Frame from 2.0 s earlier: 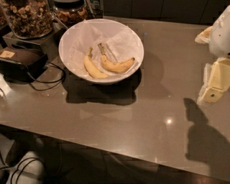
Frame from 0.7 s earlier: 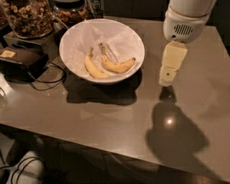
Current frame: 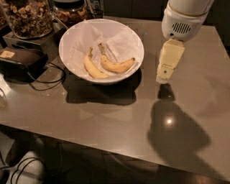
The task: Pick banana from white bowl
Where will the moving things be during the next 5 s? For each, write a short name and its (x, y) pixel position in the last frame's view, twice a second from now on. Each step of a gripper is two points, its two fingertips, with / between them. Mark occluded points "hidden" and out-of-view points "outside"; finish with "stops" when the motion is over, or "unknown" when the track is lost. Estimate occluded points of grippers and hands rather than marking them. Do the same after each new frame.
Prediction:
robot gripper with yellow fingers: (162, 82)/(168, 41) (152, 77)/(161, 39) (142, 74)/(152, 38) (134, 70)/(145, 38) (129, 67)/(140, 40) (125, 65)/(137, 41) (122, 64)/(134, 42) (120, 62)/(133, 43) (118, 61)/(131, 43) (115, 62)/(128, 45) (113, 64)/(125, 46)

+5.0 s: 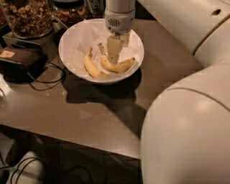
robot gripper with yellow fingers: (113, 64)/(125, 46) (112, 65)/(124, 49) (112, 67)/(123, 51) (111, 69)/(122, 54) (111, 70)/(121, 56) (111, 72)/(120, 58) (112, 73)/(120, 60) (112, 74)/(120, 61) (112, 75)/(120, 62) (113, 74)/(119, 63) (114, 73)/(119, 64)

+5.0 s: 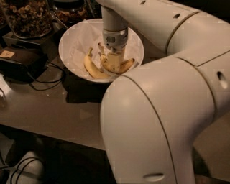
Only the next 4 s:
spotted yellow banana: (115, 64) (114, 63) (113, 61) (113, 57) (115, 54) (114, 52) (111, 49) (115, 52) (117, 55)
robot gripper with yellow fingers: (114, 73)/(119, 64) (114, 71)/(119, 63) (114, 70)/(119, 62) (115, 66)/(119, 58) (117, 63)/(121, 55) (120, 62)/(124, 53) (119, 60)/(123, 51) (122, 64)/(127, 53) (124, 68)/(129, 56)

